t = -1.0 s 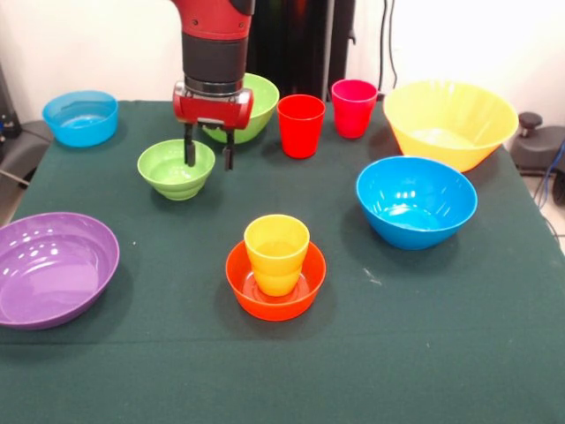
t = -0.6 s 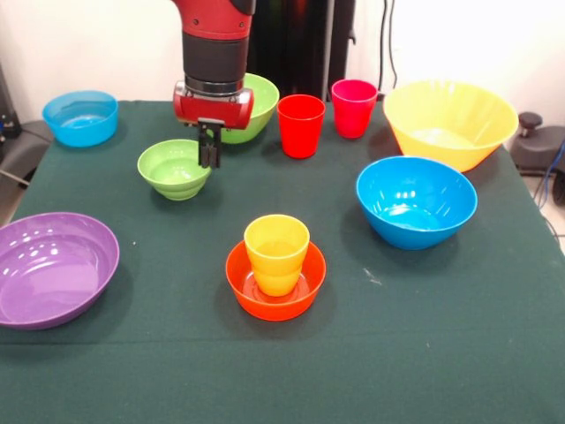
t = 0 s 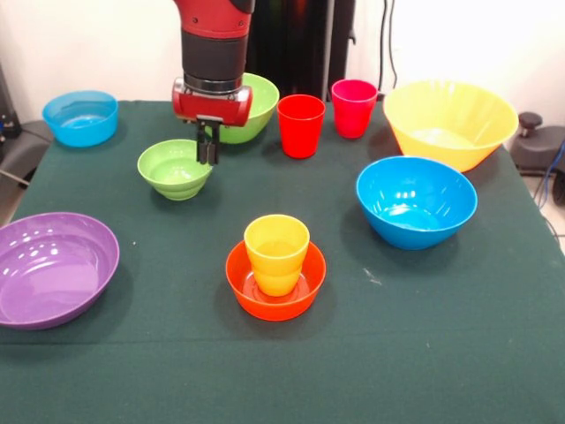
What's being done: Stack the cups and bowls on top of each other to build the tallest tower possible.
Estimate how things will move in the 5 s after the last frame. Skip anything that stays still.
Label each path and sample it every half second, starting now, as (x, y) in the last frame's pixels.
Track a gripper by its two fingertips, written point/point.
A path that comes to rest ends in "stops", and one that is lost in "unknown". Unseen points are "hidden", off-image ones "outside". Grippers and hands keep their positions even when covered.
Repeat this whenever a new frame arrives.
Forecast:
small green ribbed bowl: (177, 169) (177, 169) (177, 169) (177, 169) (177, 169) (177, 169) (178, 168) (177, 167) (172, 163) (169, 164) (165, 165)
gripper: (211, 163)/(210, 163) (225, 165)/(197, 161) (228, 166)/(200, 163) (232, 169)/(205, 166) (236, 174)/(209, 171) (232, 172)/(206, 169) (233, 170)/(207, 167) (223, 167)/(211, 165) (211, 166)/(209, 166) (209, 166)/(207, 166) (197, 163)/(197, 162)

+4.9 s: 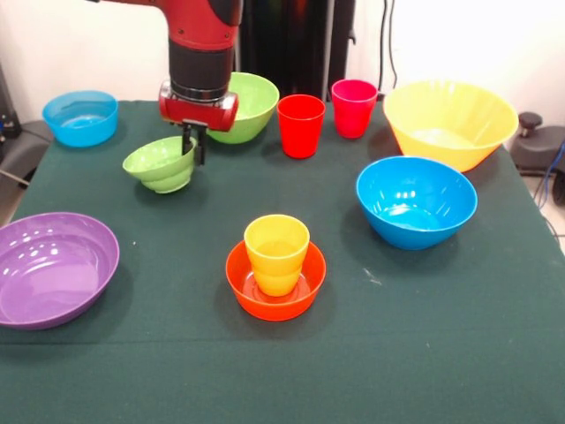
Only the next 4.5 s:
small green ribbed bowl: (161, 164) (183, 170) (193, 189) (212, 207) (215, 212) (200, 208) (184, 202) (175, 199) (177, 201) (186, 203)
gripper: (197, 164)/(197, 164) (219, 170)/(219, 170) (232, 192)/(232, 192) (252, 219)/(252, 219) (261, 222)/(261, 222) (244, 219)/(244, 219) (228, 213)/(228, 213) (218, 206)/(218, 206) (223, 209)/(223, 209) (242, 212)/(242, 212)

